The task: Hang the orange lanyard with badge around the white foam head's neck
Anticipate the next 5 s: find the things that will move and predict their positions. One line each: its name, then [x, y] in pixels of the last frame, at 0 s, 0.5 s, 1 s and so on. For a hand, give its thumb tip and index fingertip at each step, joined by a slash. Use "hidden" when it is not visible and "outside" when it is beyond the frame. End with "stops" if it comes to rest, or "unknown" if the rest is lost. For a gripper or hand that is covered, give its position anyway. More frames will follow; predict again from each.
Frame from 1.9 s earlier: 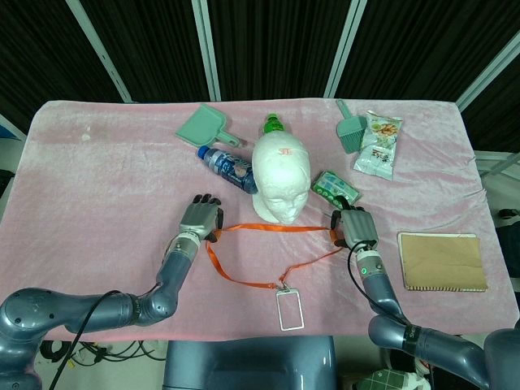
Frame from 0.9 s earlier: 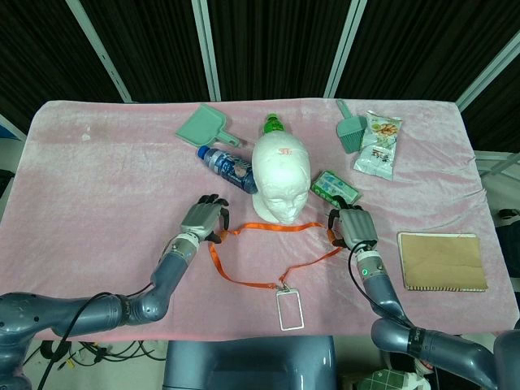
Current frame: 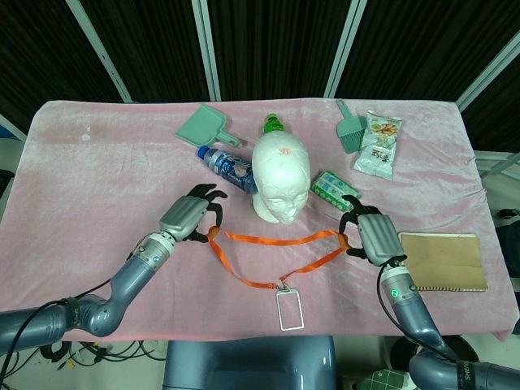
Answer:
orange lanyard with badge: [278, 273] [279, 259] [280, 206] [284, 189] [282, 177] [280, 160] [280, 171] [280, 185] [280, 192] stops
left robot hand: [218, 227]/[218, 225] [221, 204]/[221, 202] [215, 170]/[215, 167] [210, 149]/[209, 147] [212, 145]/[211, 142] [209, 132]/[207, 131] [212, 149]/[210, 146] [222, 163]/[215, 141] [221, 171]/[212, 133] [181, 193]/[177, 151] [100, 242]/[93, 200]
right robot hand: [340, 234]/[341, 232] [339, 208]/[340, 205] [339, 171]/[340, 168] [348, 145]/[350, 142] [343, 124]/[344, 121] [347, 105]/[350, 102] [345, 120]/[347, 118] [339, 138]/[343, 111] [363, 148]/[379, 102] [431, 173]/[447, 130] [428, 216]/[429, 188]

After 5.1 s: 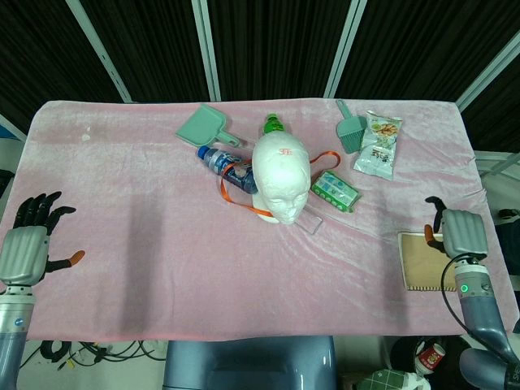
orange lanyard with badge: [280, 192] [280, 192] [280, 192] [280, 192] [280, 192] [280, 193] [281, 199] [281, 204] [281, 210] [279, 215] [279, 222]
left robot hand: [84, 252]/[76, 210] [64, 270]/[50, 229] [63, 269]/[48, 229] [62, 268]/[47, 228] [62, 266]/[45, 227] [61, 266]/[44, 226] [60, 265]/[42, 226] stops
right robot hand: [427, 225]/[425, 200] [357, 246]/[349, 231] [329, 234]/[320, 218] [326, 237]/[317, 223] [322, 241]/[313, 228] [319, 246]/[309, 233] [318, 257]/[307, 242] [319, 267]/[308, 252] [319, 278]/[307, 263] [316, 286]/[304, 271] [322, 289]/[310, 272]

